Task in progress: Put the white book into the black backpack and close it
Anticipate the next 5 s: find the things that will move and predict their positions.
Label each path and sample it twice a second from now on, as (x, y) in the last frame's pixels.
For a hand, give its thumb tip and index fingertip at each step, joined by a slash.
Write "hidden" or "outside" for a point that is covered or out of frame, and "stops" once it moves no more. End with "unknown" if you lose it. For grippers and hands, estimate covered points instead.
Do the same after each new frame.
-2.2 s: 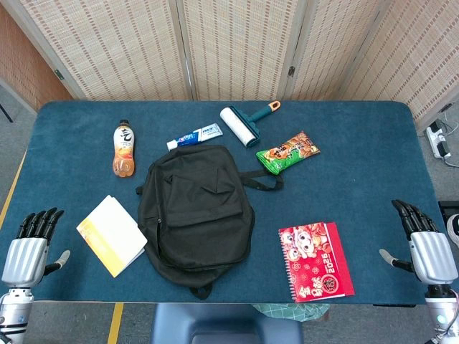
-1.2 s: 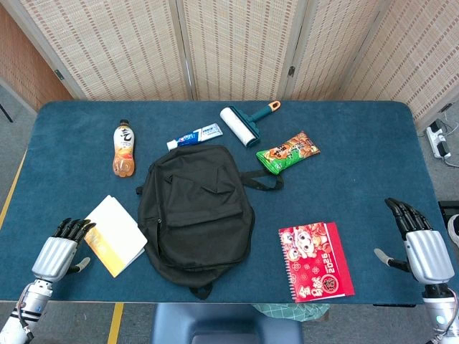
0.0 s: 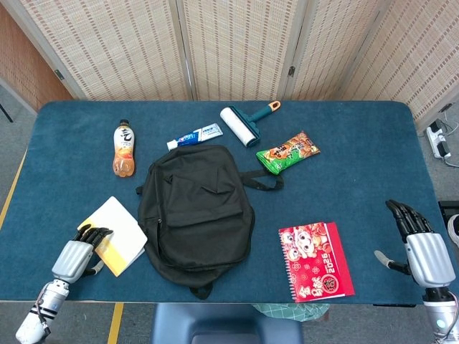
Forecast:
white and yellow book: (113, 236) (119, 228) (121, 221) (121, 220) (121, 221) (111, 220) (100, 217) stops
left robot hand: (103, 262)/(113, 231) (113, 253)/(119, 227) (118, 246)/(124, 222) (118, 244)/(120, 229) (117, 244)/(117, 235) (104, 238)/(103, 230) (89, 235)/(87, 227) stops
right robot hand: (375, 252)/(386, 201) (377, 252)/(389, 201) (379, 253)/(392, 203) (378, 253)/(390, 203) (377, 253)/(388, 203) (373, 253)/(382, 203) (349, 257)/(348, 208) (293, 265)/(276, 224) (247, 267)/(223, 234) (231, 258)/(209, 229) (224, 248)/(208, 228)

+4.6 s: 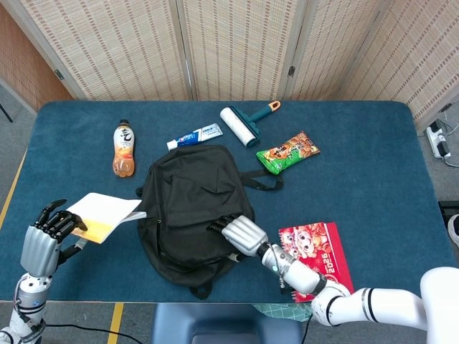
white and yellow book: (101, 216) (102, 216) (110, 218) (134, 233) (161, 250) (183, 254) (197, 245) (184, 236) (179, 229) (177, 216) (179, 219)
black backpack: (196, 217) (195, 217) (195, 217) (193, 217) (191, 217) (189, 217) (186, 217) (186, 217) (184, 216) stops
left robot hand: (86, 238)/(87, 229) (87, 238)/(88, 229) (94, 239)/(95, 231) (115, 253)/(117, 244) (137, 268)/(140, 260) (157, 269)/(160, 262) (172, 258)/(177, 250) (172, 253)/(177, 243) (175, 249)/(183, 238) (176, 232)/(183, 221) (180, 236)/(194, 215)
right robot hand: (229, 256)/(207, 228) (223, 246)/(208, 228) (215, 231)/(207, 219) (202, 203)/(203, 193) (188, 184)/(194, 176) (175, 180)/(182, 172) (166, 182)/(173, 172) (168, 183)/(175, 173) (166, 188)/(172, 178) (167, 191)/(172, 181) (169, 190)/(175, 180)

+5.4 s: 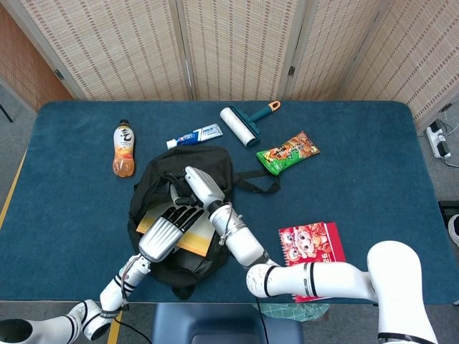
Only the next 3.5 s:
left robot hand: (182, 244)/(203, 211) (186, 242)/(203, 206) (180, 246)/(196, 207) (172, 243)/(186, 206) (156, 243)/(164, 205) (122, 245)/(122, 206) (99, 244)/(96, 204) (93, 242)/(90, 201)
right robot hand: (172, 186)/(179, 177) (173, 184)/(180, 176) (178, 181)/(185, 173) (180, 183)/(187, 175) (181, 186)/(188, 178) (189, 205)/(191, 191) (208, 239)/(194, 201) (222, 249)/(197, 188)

